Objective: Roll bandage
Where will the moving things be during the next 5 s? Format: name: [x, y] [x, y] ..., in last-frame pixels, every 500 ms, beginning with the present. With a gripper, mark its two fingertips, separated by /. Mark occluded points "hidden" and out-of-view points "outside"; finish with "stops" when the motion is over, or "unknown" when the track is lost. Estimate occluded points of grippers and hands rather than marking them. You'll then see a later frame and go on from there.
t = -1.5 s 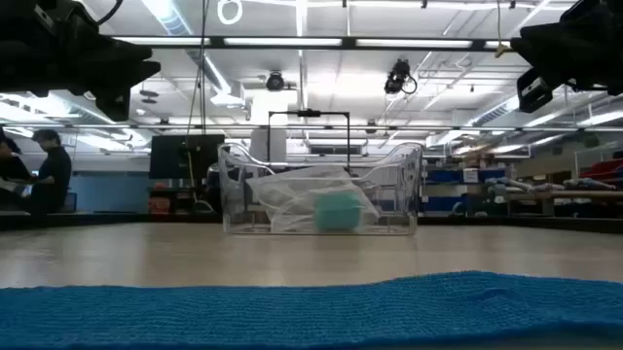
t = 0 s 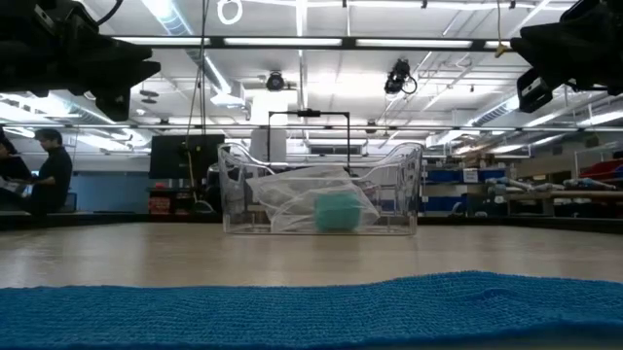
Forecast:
robot's left gripper: [160, 68]/[152, 56] [160, 68]/[152, 56] [160, 68]/[152, 56] [160, 68]/[152, 55] [159, 46]/[150, 32] [162, 51]/[155, 37] [161, 47]/[155, 33] [161, 47]/[154, 33] [161, 47]/[154, 33] [156, 35]/[147, 19] [156, 36]/[147, 19]
robot's right gripper: [521, 36]/[512, 45] [521, 36]/[513, 45] [521, 36]/[512, 45] [521, 36]/[512, 45] [521, 36]/[512, 45] [521, 36]/[512, 44] [521, 36]/[512, 44] [521, 36]/[512, 45] [521, 37]/[512, 44] [523, 21]/[514, 29] [524, 18]/[515, 26]

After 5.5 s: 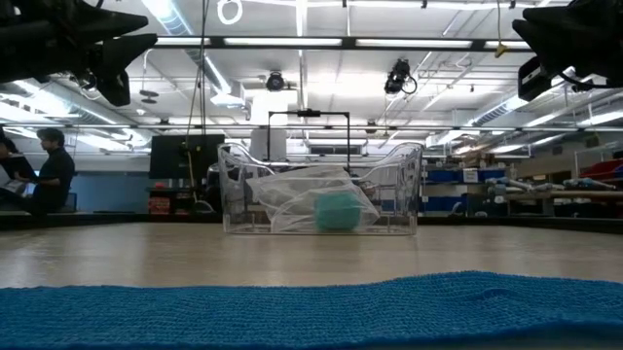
robot's left gripper: [158, 39]/[149, 24] [160, 48]/[152, 33] [182, 35]/[176, 22] outside outside outside outside outside outside outside outside
robot's right gripper: [524, 17]/[515, 26] [520, 22]/[512, 31] [487, 3]/[480, 12] outside outside outside outside outside outside outside outside

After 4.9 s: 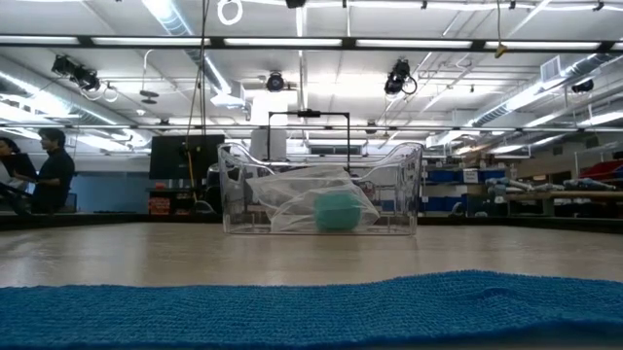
robot's right gripper: outside outside outside outside/[230, 7] [280, 14]/[278, 23] [303, 7]/[300, 16] outside/[299, 8] outside [315, 5]/[312, 14] outside/[311, 7] outside

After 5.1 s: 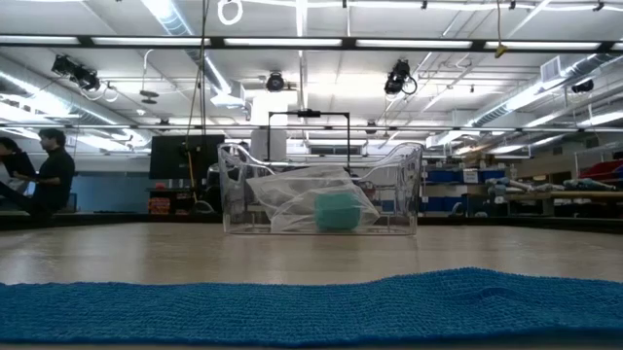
robot's left gripper: outside outside outside outside outside outside outside outside [104, 146]/[38, 142] outside outside
robot's right gripper: outside outside [417, 33]/[416, 36] [391, 40]/[390, 43] [377, 57]/[376, 59] [374, 59]/[374, 61] [374, 58]/[374, 60] [374, 56]/[374, 58] [374, 54]/[373, 56] [377, 50]/[376, 53] [384, 66]/[383, 68]

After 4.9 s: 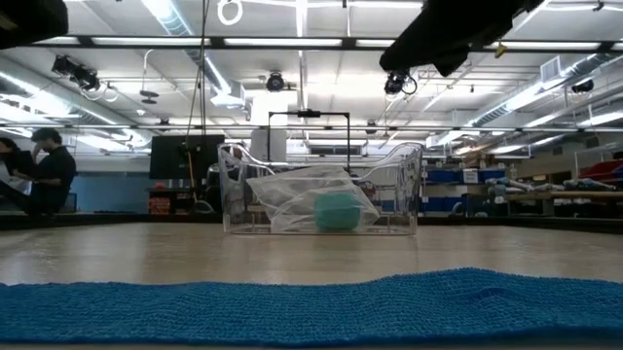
blue bandage roll: [311, 311] [311, 311] [311, 310] [290, 300] [277, 295] [275, 294] [259, 288] [243, 283] [227, 278] [218, 270] [215, 268]
robot's left gripper: outside outside outside [110, 241]/[37, 249] [145, 124]/[90, 108] outside outside [69, 181]/[5, 179] [150, 195]/[102, 193] [228, 177]/[197, 170] [135, 132]/[97, 115]
robot's right gripper: [383, 62]/[382, 64] [383, 64]/[382, 67] [382, 63]/[381, 65] [383, 64]/[382, 66] [386, 61]/[385, 64] [390, 58]/[389, 60] [389, 55]/[388, 57] [393, 53]/[392, 55] [395, 53]/[394, 55] [395, 57]/[393, 60] [398, 53]/[397, 55]

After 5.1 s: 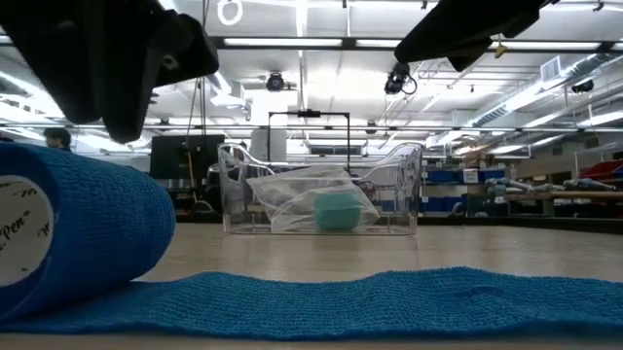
blue bandage roll: [215, 268] [215, 268] [219, 270] [239, 263] [269, 259] [257, 258] [266, 259] [292, 258] [322, 258] [351, 258] [357, 258]
robot's left gripper: [126, 141]/[84, 123] [133, 158]/[87, 143] [171, 194]/[129, 183] [288, 244]/[267, 241] [383, 160]/[380, 142] [235, 115]/[197, 85] [197, 177]/[142, 165] [294, 212]/[251, 207] [370, 210]/[353, 201] [466, 124]/[470, 103] outside
robot's right gripper: [399, 53]/[398, 55] [399, 53]/[398, 56] [417, 22]/[415, 25] outside outside outside outside outside [458, 0]/[457, 3] outside outside

